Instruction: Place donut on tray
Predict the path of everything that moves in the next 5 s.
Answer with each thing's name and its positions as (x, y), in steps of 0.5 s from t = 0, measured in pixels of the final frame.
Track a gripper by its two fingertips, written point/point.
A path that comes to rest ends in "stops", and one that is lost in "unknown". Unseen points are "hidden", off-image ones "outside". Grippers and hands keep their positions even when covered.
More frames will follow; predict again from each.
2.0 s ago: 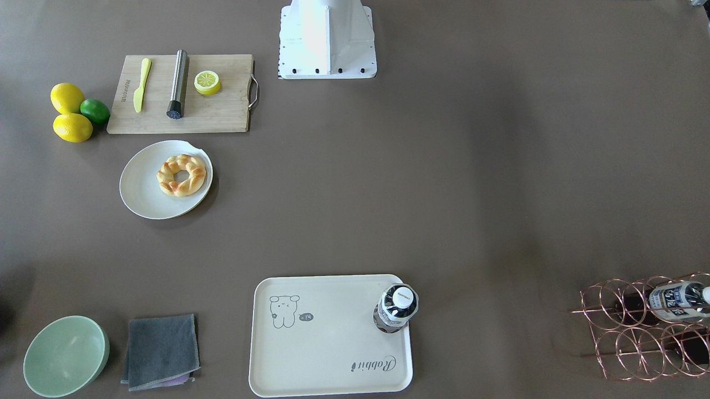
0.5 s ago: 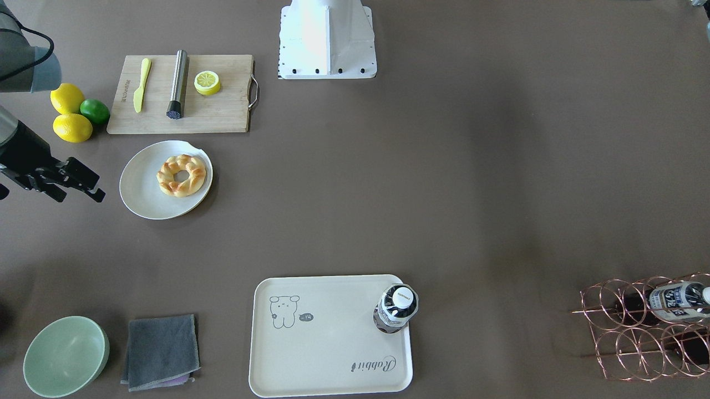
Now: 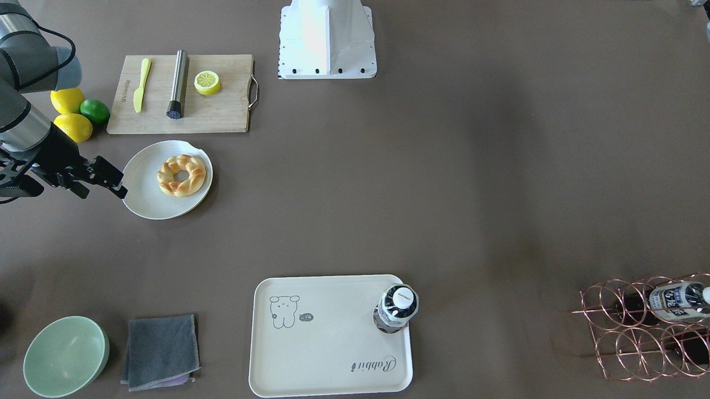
white round plate: (166, 180) (166, 180) (166, 180) (166, 180) (168, 178) (166, 185) (153, 216) (146, 248) (182, 290) (228, 308) (278, 321)
golden twisted donut: (181, 175) (181, 175) (181, 175) (181, 175) (183, 175) (182, 181) (172, 212) (168, 245) (203, 287) (248, 307) (295, 321)
black robot gripper: (124, 195)/(87, 195) (136, 186)/(99, 187) (147, 177)/(111, 178) (147, 178)/(118, 179) (140, 177)/(124, 178) (131, 181)/(126, 182) (115, 208)/(110, 208) (106, 235)/(101, 235) (140, 273)/(134, 272) (188, 289)/(183, 288) (240, 301)/(236, 299)

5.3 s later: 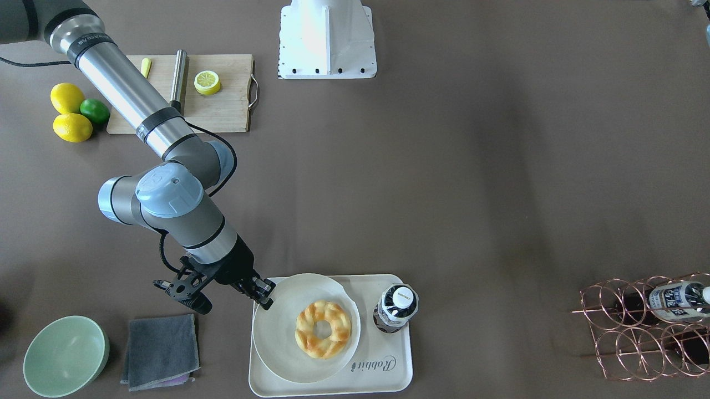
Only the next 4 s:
black robot gripper: (270, 307)/(266, 305) (270, 311)/(264, 308) (271, 316)/(256, 309) (267, 318)/(232, 302) (195, 284)/(149, 271) (72, 229)/(10, 225) outside outside outside

